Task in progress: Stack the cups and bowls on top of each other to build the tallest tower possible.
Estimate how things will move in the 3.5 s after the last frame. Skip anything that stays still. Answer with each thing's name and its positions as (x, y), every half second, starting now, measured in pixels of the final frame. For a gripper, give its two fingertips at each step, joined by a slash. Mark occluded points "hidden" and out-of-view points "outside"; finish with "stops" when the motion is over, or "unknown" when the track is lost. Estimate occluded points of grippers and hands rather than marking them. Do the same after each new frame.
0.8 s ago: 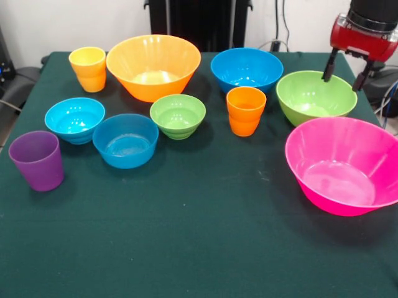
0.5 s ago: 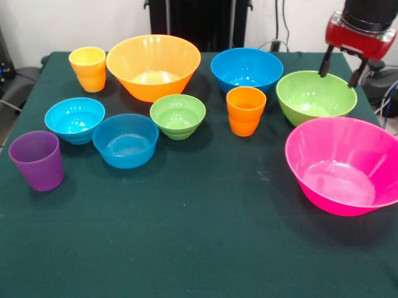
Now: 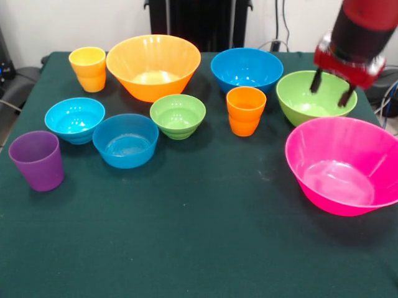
large pink bowl: (347, 166) (347, 166) (367, 174) (374, 197) (322, 222) (287, 239) (282, 228) (280, 214)
gripper: (339, 109)/(319, 99) (369, 174)/(347, 163) (392, 201)/(369, 188) outside/(374, 209) (342, 252)/(319, 237) (298, 264)/(278, 247) (299, 250)/(279, 233) (288, 229)/(269, 213)

